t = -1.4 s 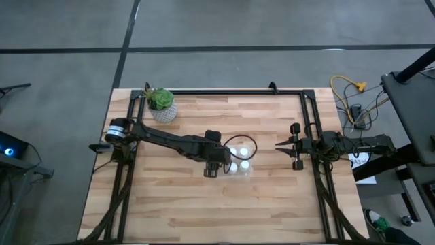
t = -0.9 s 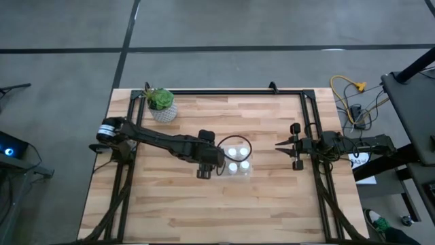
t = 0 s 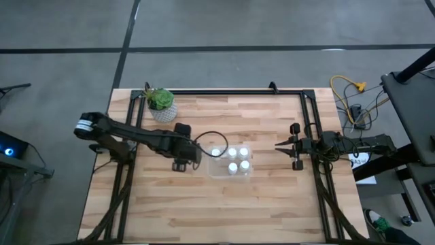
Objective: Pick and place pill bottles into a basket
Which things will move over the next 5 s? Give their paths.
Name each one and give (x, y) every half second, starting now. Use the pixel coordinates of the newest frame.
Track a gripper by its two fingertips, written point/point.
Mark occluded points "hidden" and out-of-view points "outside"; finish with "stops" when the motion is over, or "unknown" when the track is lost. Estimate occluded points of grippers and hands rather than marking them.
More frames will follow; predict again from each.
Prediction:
robot's left gripper: (190, 141)/(189, 152) (181, 136)/(181, 147) (180, 133)/(180, 144) (181, 133)/(181, 143) (182, 134)/(182, 144) (179, 136)/(179, 142) (187, 144)/(186, 150) (200, 153)/(199, 160) (208, 160)/(206, 166) (215, 160)/(213, 166) (221, 165)/(219, 171)

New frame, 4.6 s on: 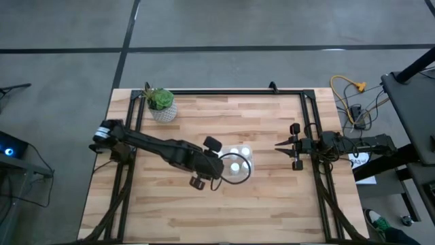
robot's left gripper: (217, 161)/(215, 167) (221, 165)/(218, 170) (225, 164)/(222, 169) (223, 165)/(221, 170) (224, 165)/(220, 172) (224, 164)/(220, 172) (220, 158)/(218, 167) (212, 155)/(211, 165) (192, 138)/(194, 148) (174, 132)/(176, 141) (166, 137)/(166, 147)

